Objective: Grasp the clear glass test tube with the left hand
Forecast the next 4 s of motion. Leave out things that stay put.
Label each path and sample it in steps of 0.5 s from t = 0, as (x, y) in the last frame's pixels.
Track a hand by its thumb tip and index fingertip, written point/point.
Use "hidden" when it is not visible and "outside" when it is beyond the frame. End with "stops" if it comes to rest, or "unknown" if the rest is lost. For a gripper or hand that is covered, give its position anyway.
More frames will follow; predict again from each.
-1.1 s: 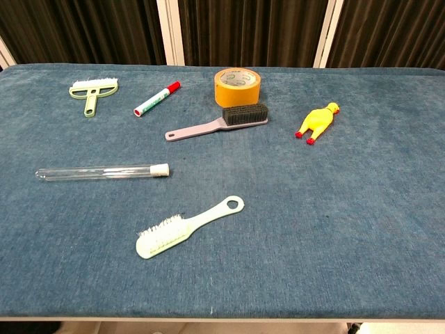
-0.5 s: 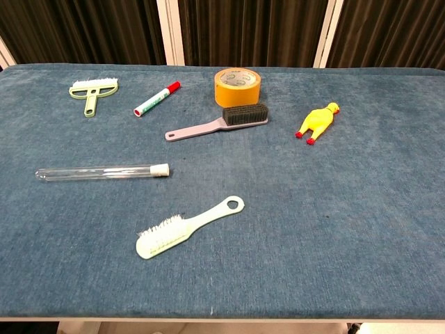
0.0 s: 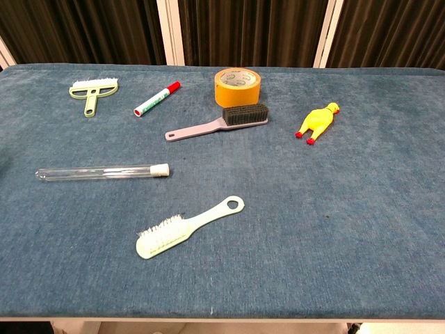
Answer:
clear glass test tube with white stopper: (102, 173) (102, 173) (102, 173) (102, 173) (102, 173) (102, 173) (101, 172) (99, 167) (102, 141)
left robot hand: outside (7, 170)/(31, 118) (78, 185)/(94, 147) (95, 184)/(101, 163) (101, 182)/(102, 167) (101, 180)/(96, 171) (101, 180)/(93, 173) (100, 174)/(89, 169) (97, 148)/(83, 144)

